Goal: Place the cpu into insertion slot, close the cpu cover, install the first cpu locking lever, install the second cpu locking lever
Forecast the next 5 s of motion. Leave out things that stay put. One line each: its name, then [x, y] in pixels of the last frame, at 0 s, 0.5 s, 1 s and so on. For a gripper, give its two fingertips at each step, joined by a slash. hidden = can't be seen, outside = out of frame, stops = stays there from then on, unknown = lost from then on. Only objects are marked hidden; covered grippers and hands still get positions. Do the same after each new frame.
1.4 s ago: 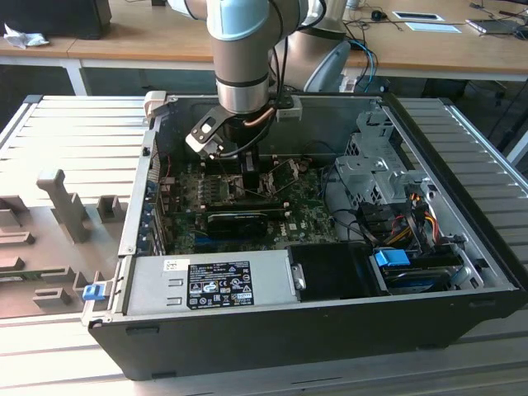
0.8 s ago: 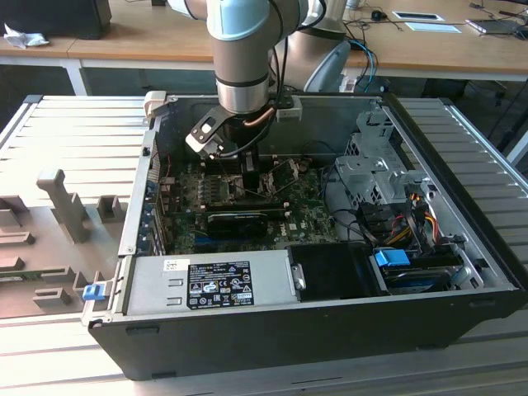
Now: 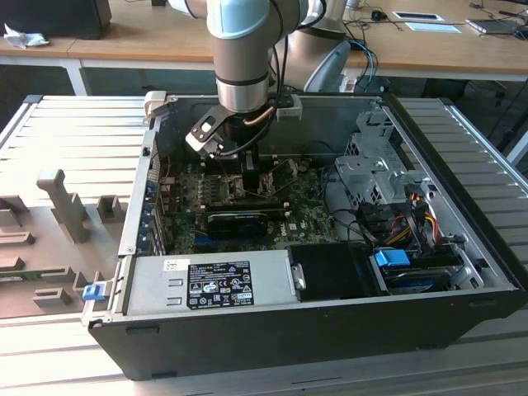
gripper: [251, 197]/[250, 178] [251, 191]/[250, 181] [251, 184]/[251, 183] [251, 183]/[251, 183] [253, 183]/[253, 183] [254, 183]/[254, 183] [255, 182]/[255, 182] stops

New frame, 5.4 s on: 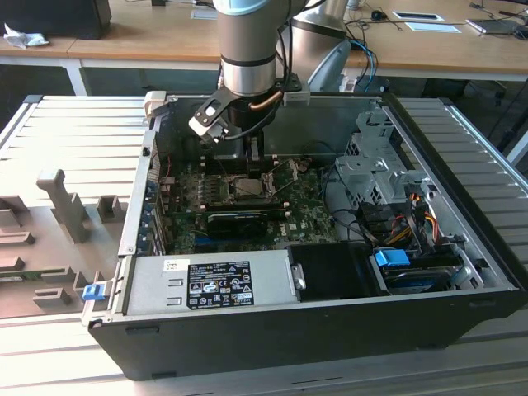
gripper: [255, 179]/[255, 178] [255, 178]/[255, 178] [255, 178]/[255, 178] [255, 178]/[255, 177] [255, 177]/[255, 177] [255, 177]/[255, 176] [255, 172]/[255, 172] [257, 168]/[257, 167] [269, 166]/[269, 166] [272, 165]/[272, 164] [283, 165]/[283, 164]

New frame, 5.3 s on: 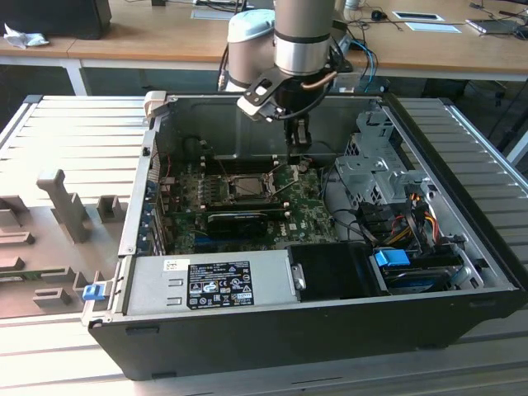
metal CPU cover frame: [283, 177] [283, 177] [283, 177] [283, 177] [283, 177] [280, 175] [278, 174] [276, 173] [274, 173] [272, 173] [266, 176]
gripper: [292, 165]/[292, 165] [299, 166]/[299, 166] [305, 167]/[305, 167] [308, 169]/[308, 168] [305, 171]/[305, 171] [297, 171]/[297, 171] [293, 171]/[293, 171] [291, 171]/[291, 171] [287, 172]/[287, 171] [284, 172]/[284, 171] [280, 172]/[280, 171]

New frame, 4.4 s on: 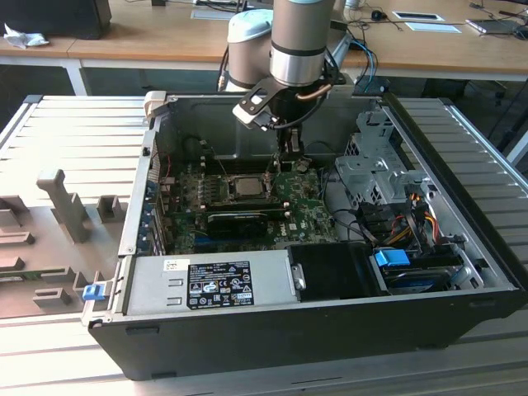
metal CPU cover frame: [273, 172] [268, 176] [262, 179] [257, 182] [251, 186] stops
thin metal locking lever: [220, 164] [226, 165] [231, 166] [237, 167] [242, 168] stops
gripper: [285, 172]/[285, 171] [282, 172]/[282, 171] [277, 172]/[277, 172] [272, 172]/[272, 172] [268, 175]/[268, 175] [261, 176]/[261, 175] [256, 176]/[256, 176] [254, 176]/[254, 176] stops

